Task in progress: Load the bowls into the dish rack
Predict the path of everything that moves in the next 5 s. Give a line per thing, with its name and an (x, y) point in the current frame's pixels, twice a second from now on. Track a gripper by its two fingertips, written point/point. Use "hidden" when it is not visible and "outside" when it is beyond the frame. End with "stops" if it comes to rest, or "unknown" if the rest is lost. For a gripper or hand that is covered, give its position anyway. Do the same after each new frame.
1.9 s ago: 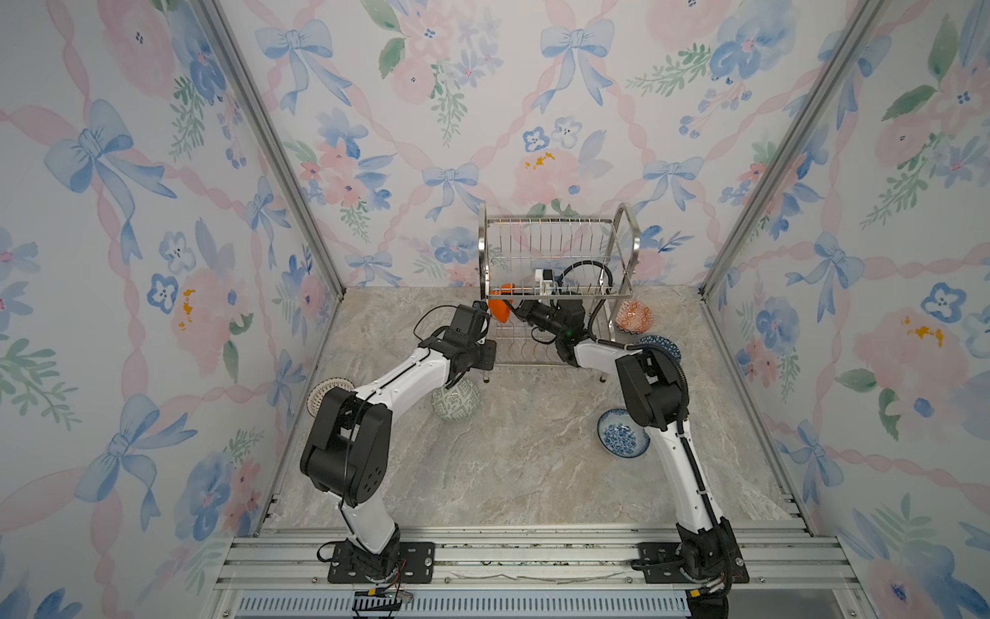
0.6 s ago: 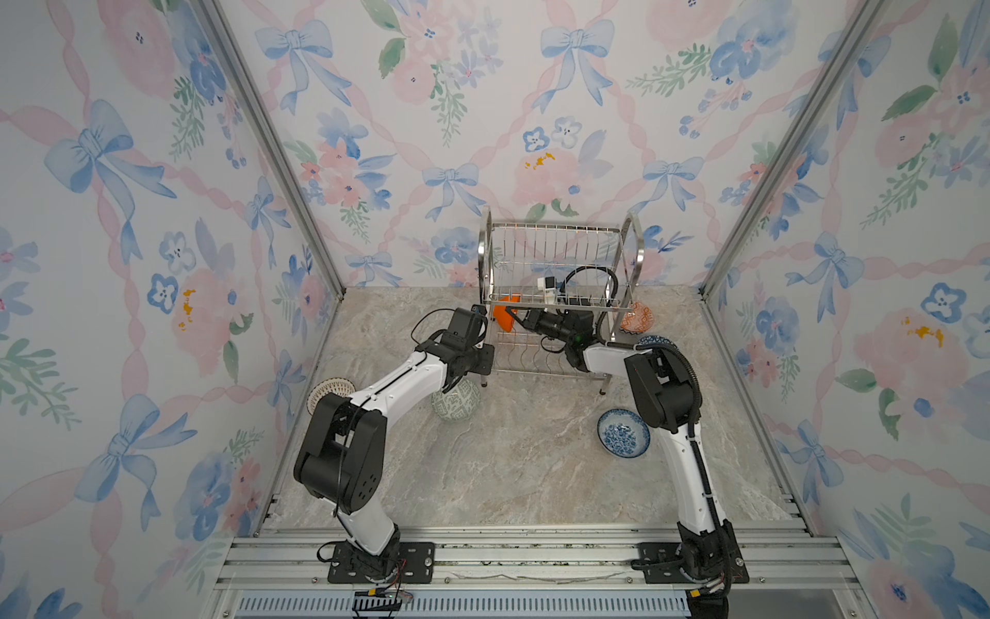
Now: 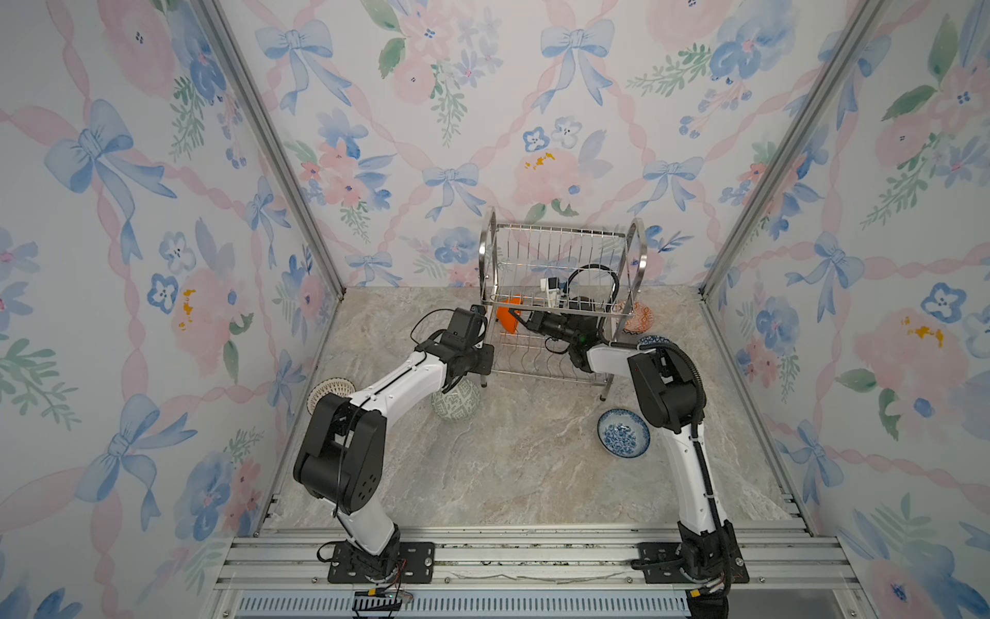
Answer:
orange bowl: (509, 314) (509, 314) (508, 314) (504, 314) (497, 313) (492, 311) (490, 308) stops
two-tier metal dish rack: (560, 300) (558, 300) (557, 300) (554, 298) (548, 293) (542, 288) (539, 285) stops
robot's right gripper: (511, 310)/(511, 310) (510, 311)/(512, 312) (510, 313)/(513, 315) (510, 314)/(514, 318) (507, 314)/(510, 319) (506, 320)/(509, 326) (509, 326)/(512, 332) (519, 326)/(522, 332) (525, 330)/(539, 337) (527, 359)/(551, 361) (531, 366)/(557, 369)

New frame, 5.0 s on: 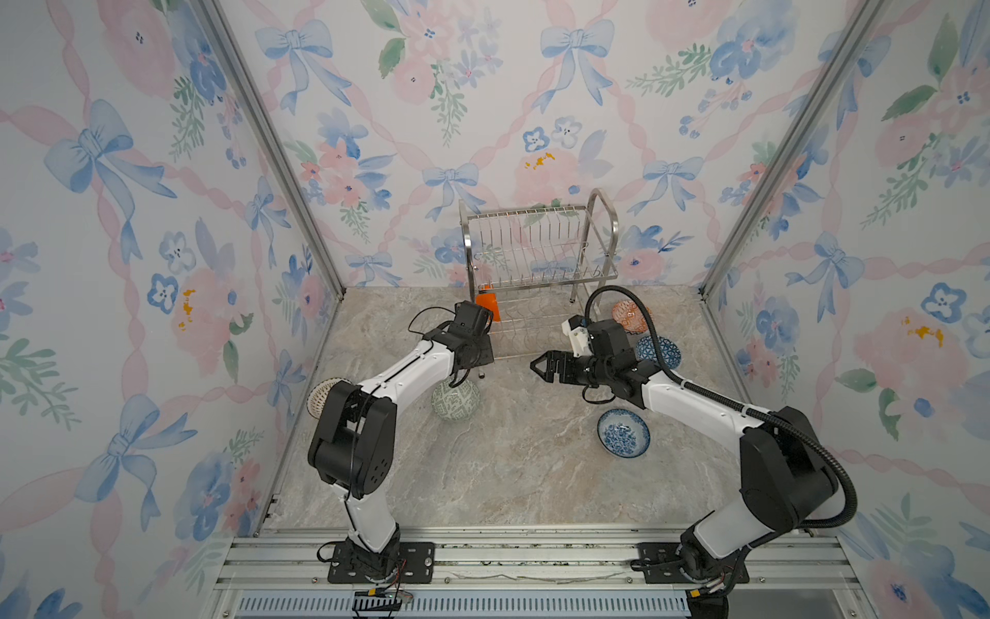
pale green patterned bowl: (455, 399) (455, 399) (455, 399) (455, 399) (465, 395) (495, 399) (526, 395) (536, 391) stops
robot's left gripper: (472, 354)/(483, 352) (455, 355)/(490, 350) (415, 386)/(453, 374) (424, 410)/(446, 403) (437, 405)/(441, 404) (472, 404)/(473, 404) (508, 389)/(509, 389) (515, 388)/(522, 388) (482, 379)/(514, 376) (446, 379)/(485, 374) (430, 393)/(469, 384)
robot's right gripper: (531, 366)/(557, 369) (541, 363)/(570, 364) (537, 369)/(566, 369) (535, 373)/(565, 374) (532, 380)/(564, 378) (538, 377)/(570, 375) (549, 375)/(581, 376) (548, 378)/(580, 379) (549, 377)/(581, 378) (516, 383)/(549, 378) (507, 396)/(535, 390)

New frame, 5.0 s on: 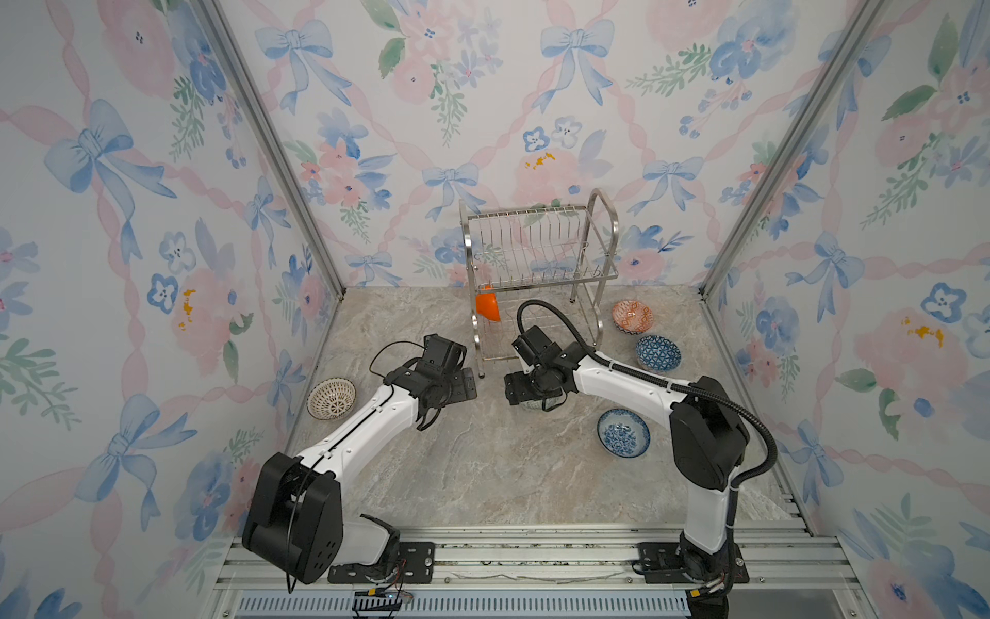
pale green patterned bowl: (537, 392) (537, 392) (537, 390) (537, 388) (540, 387) (549, 376) (538, 353) (533, 343) (528, 333) (523, 323) (526, 319)
robot's left gripper: (430, 393)/(469, 384) (430, 392)/(468, 382) (431, 390)/(469, 381) (432, 388)/(470, 378) (432, 387)/(470, 376) (434, 381)/(472, 370) (437, 380)/(475, 369) (443, 379)/(479, 368) (445, 375)/(482, 364) (460, 350)/(495, 338) (475, 348)/(493, 340)
robot's right gripper: (507, 396)/(535, 390) (507, 403)/(525, 398) (510, 397)/(518, 395) (514, 400)/(520, 398) (515, 391)/(517, 391) (530, 373)/(531, 373) (529, 347)/(529, 347) (532, 325)/(532, 325) (525, 313)/(525, 313) stops

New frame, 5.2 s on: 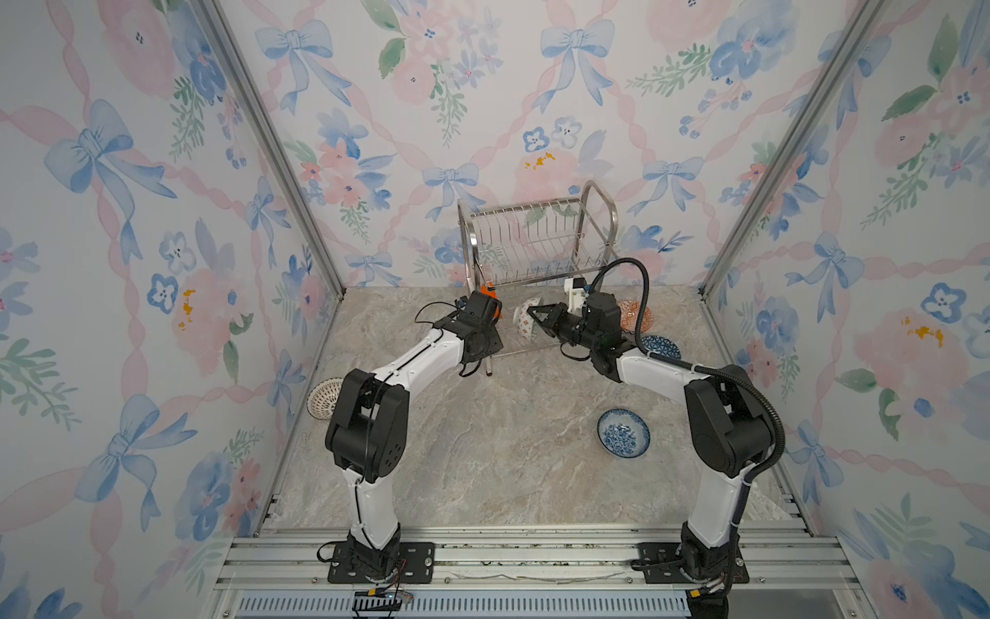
pale green patterned bowl: (527, 317) (523, 320) (518, 322) (514, 322) (507, 315) (501, 308) (496, 305) (492, 304) stops
robot's left gripper: (481, 348)/(492, 344) (483, 348)/(488, 346) (479, 349)/(484, 348) (475, 351)/(479, 350) (472, 353)/(476, 353) (469, 355)/(473, 355) stops
robot's right gripper: (529, 309)/(530, 309) (528, 309)/(528, 310) (520, 309)/(520, 309) (516, 311)/(517, 311) (510, 301)/(511, 301) (506, 293)/(506, 293) (500, 290)/(500, 291) (495, 290)/(495, 290) (491, 294)/(491, 294) stops

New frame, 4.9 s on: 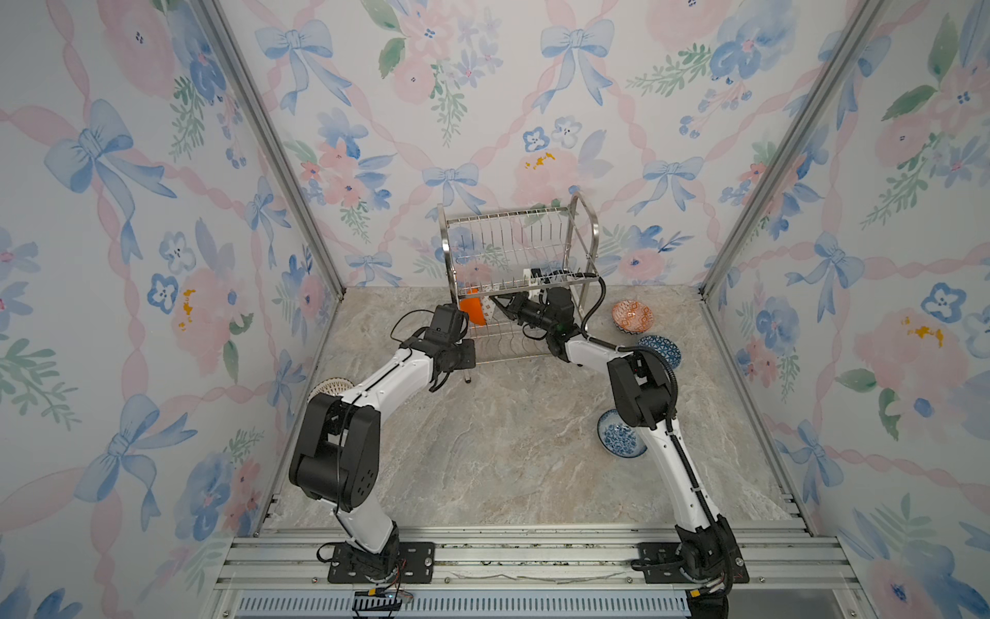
robot's left gripper: (462, 356)/(466, 356) (462, 357)/(466, 357) (461, 357)/(465, 357) (461, 357)/(465, 357) (460, 356)/(464, 356) (462, 352)/(466, 352) (462, 351)/(466, 351) (462, 351)/(466, 351) (461, 352)/(467, 351) (455, 372)/(471, 370) (439, 377)/(471, 373)
robot's right gripper: (489, 296)/(489, 297) (486, 300)/(488, 302) (486, 300)/(487, 304) (487, 296)/(490, 302) (492, 291)/(494, 299) (496, 302)/(499, 311) (498, 309)/(501, 321) (500, 313)/(504, 329) (508, 333)/(523, 345) (526, 367)/(551, 372) (537, 371)/(567, 374)

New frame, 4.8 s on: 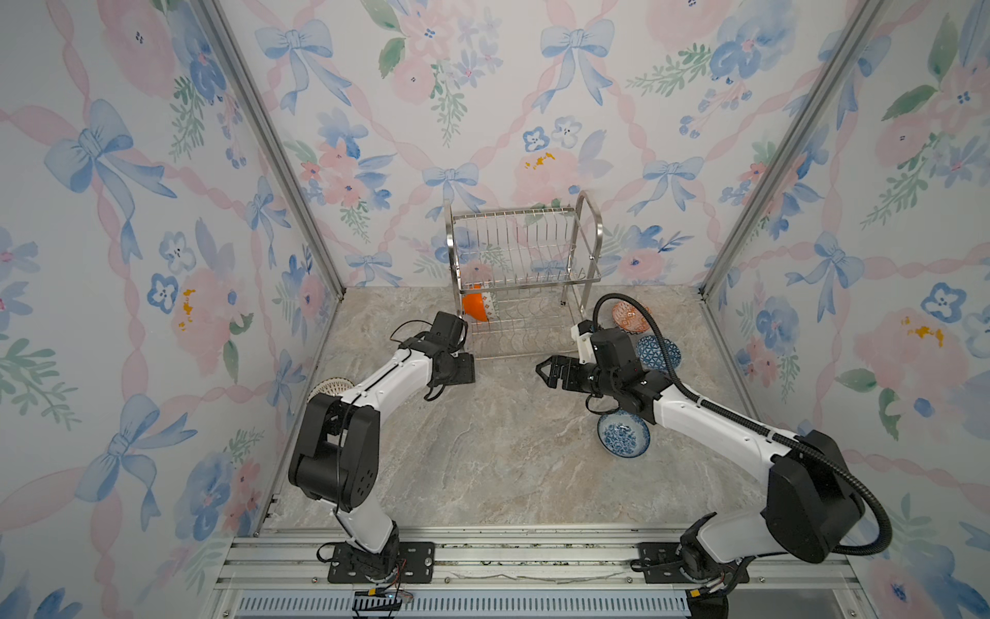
cream and brown lattice bowl: (331, 399) (331, 399) (331, 399) (331, 399) (332, 399) (340, 399) (407, 409) (463, 404) (484, 400) stops
robot's left gripper: (446, 377)/(472, 374) (401, 372)/(439, 362) (334, 406)/(372, 387) (344, 403)/(367, 393) (356, 401)/(362, 399) (367, 395)/(368, 395) (429, 404)/(430, 404) (493, 403)/(495, 403) (507, 405)/(514, 405) (487, 392)/(514, 394) (441, 367)/(480, 364)
robot's right gripper: (536, 370)/(565, 374) (526, 376)/(559, 372) (489, 363)/(519, 353) (484, 360)/(512, 351) (485, 361)/(513, 351) (489, 360)/(518, 351) (517, 347)/(546, 345) (543, 345)/(572, 346) (555, 341)/(585, 343) (558, 335)/(587, 341) (532, 367)/(565, 365)

